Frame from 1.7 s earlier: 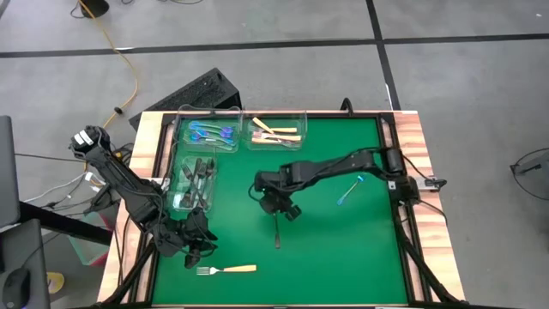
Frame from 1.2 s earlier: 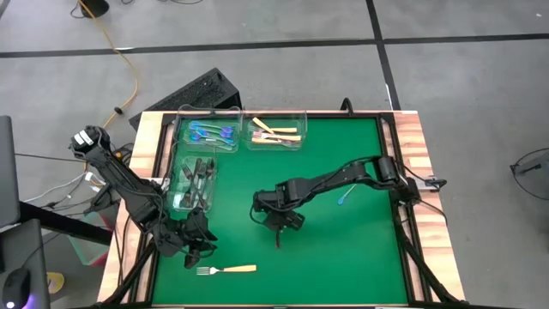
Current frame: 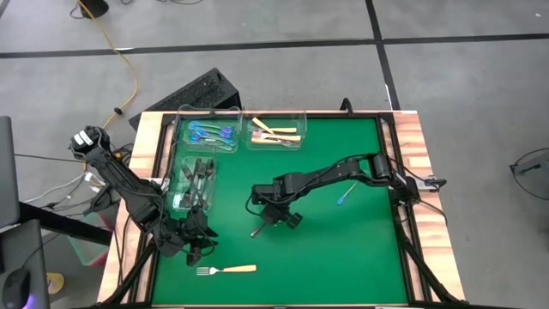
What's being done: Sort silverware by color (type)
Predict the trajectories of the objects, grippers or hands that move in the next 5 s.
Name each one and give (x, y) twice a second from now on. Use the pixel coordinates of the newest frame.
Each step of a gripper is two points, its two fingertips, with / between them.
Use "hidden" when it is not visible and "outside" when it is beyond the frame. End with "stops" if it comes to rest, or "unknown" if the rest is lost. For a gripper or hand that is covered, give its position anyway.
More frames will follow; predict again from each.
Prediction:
black fork: (268, 221) (260, 214) (252, 206) (243, 198) (230, 188) (218, 178) (211, 164) (205, 150) (198, 136) (193, 148) (187, 161)
robot's left gripper: (218, 237)/(219, 243) (218, 237)/(219, 243) (217, 238)/(218, 244) (216, 228)/(217, 234) (204, 194)/(204, 199) (189, 160)/(189, 163) (181, 147)/(181, 151) (176, 138)/(177, 141) stops
robot's right gripper: (276, 215)/(275, 214) (262, 209)/(262, 209) (255, 201)/(255, 200) (252, 200)/(252, 199) (241, 199)/(240, 198) (219, 181)/(219, 181) (214, 164)/(214, 163) (209, 139)/(209, 138) (202, 143)/(202, 143) (193, 153)/(193, 153) (187, 164)/(187, 164)

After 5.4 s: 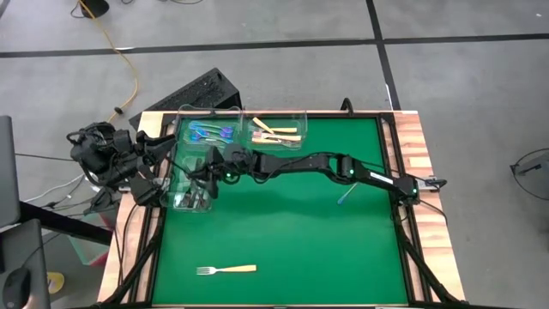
black fork: (185, 171) (190, 176) (190, 178) (197, 180) (204, 179) (205, 174) (205, 172) (206, 175) (207, 178) (207, 181) (206, 183)
robot's left gripper: (175, 138)/(176, 141) (175, 138)/(176, 141) (175, 137)/(176, 141) (169, 131)/(167, 134) stops
robot's right gripper: (188, 175)/(188, 175) (193, 179)/(193, 179) (194, 180)/(194, 180) (203, 182)/(203, 182) (213, 169)/(213, 169) (211, 163)/(211, 163) (208, 172)/(208, 172) stops

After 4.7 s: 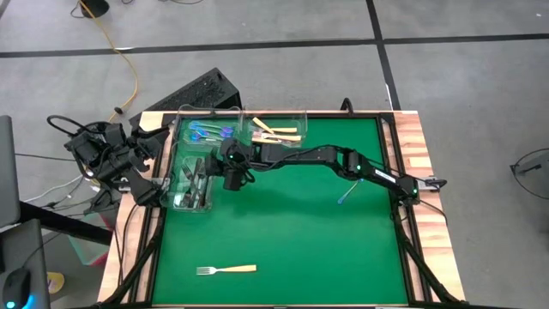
robot's left gripper: (169, 130)/(170, 133) (169, 130)/(170, 133) (170, 130)/(171, 133) (170, 130)/(171, 133) (170, 130)/(171, 132) (173, 133)/(173, 136) (171, 134)/(170, 136) (171, 141)/(168, 142) (173, 148)/(170, 151) (174, 159)/(170, 161) (175, 161)/(171, 164)
robot's right gripper: (209, 174)/(207, 173) (210, 173)/(206, 171) (203, 144)/(203, 138) (239, 123)/(240, 115) (316, 123)/(317, 115) (346, 140)/(350, 134) (341, 174)/(347, 171) (333, 193)/(339, 191) (290, 211)/(294, 207) (256, 228)/(259, 223) (246, 241)/(247, 234)

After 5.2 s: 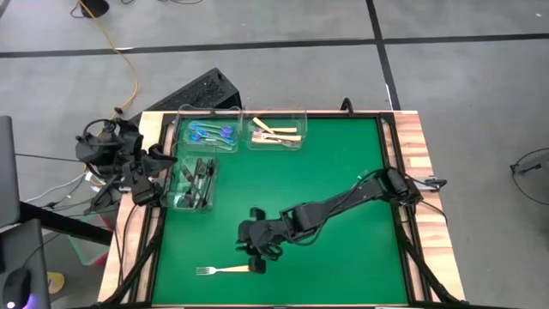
iridescent blue spoon: (353, 186) (353, 186) (353, 186) hidden (353, 186) (353, 186) (353, 186) (353, 186) (353, 187) (351, 189) (336, 188)
robot's left gripper: (177, 161)/(174, 164) (179, 162)/(176, 165) (179, 162)/(176, 165) (179, 159)/(177, 161) (179, 152)/(177, 154) stops
robot's right gripper: (239, 248)/(239, 241) (243, 253)/(244, 246) (310, 210)/(314, 205) (354, 196)/(360, 196) (358, 189)/(366, 190) (351, 180)/(363, 185) (350, 183)/(361, 189) (350, 187)/(358, 192) (351, 189)/(355, 191) (349, 189)/(351, 189) (336, 185)/(336, 186)

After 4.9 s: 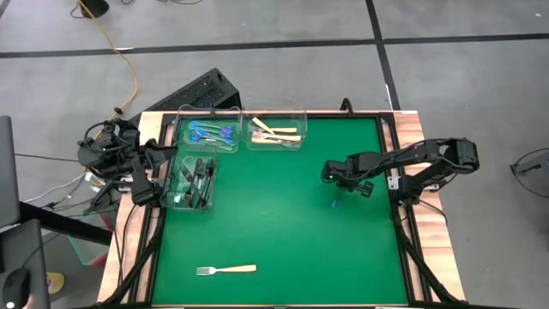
iridescent blue spoon: (341, 188) (316, 189) (293, 180) (271, 165) (246, 150) (221, 136) (213, 131) stops
robot's left gripper: (178, 149)/(177, 151) (178, 149)/(177, 151) (178, 149)/(177, 151) (178, 146)/(177, 149) (176, 141)/(176, 143) (176, 140)/(175, 142) stops
robot's right gripper: (341, 186)/(341, 186) (314, 185)/(315, 185) (294, 190)/(294, 190) (274, 175)/(274, 175) (242, 145)/(242, 145) (214, 130)/(214, 130) (217, 118)/(217, 118) (222, 121)/(222, 120) (225, 117)/(226, 117) (224, 119)/(225, 119) (220, 126)/(220, 126)

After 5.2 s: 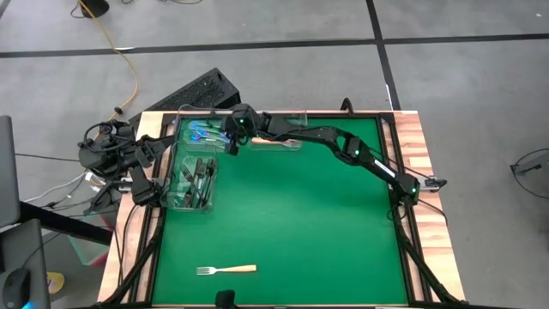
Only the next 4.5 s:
robot's left gripper: (174, 137)/(174, 139) (174, 137)/(174, 139) (174, 137)/(174, 139) (174, 137)/(174, 139) (174, 137)/(174, 139) (174, 137)/(174, 139) (175, 138)/(175, 140) (176, 140)/(176, 142) (179, 148)/(178, 151) (180, 149)/(179, 152)
robot's right gripper: (219, 130)/(219, 130) (219, 134)/(219, 134) (220, 132)/(221, 131) (219, 134)/(221, 128) (216, 127)/(220, 119) (215, 115)/(218, 106) (214, 136)/(216, 124) (212, 193)/(211, 181) (220, 229)/(220, 216) (228, 250)/(229, 237)

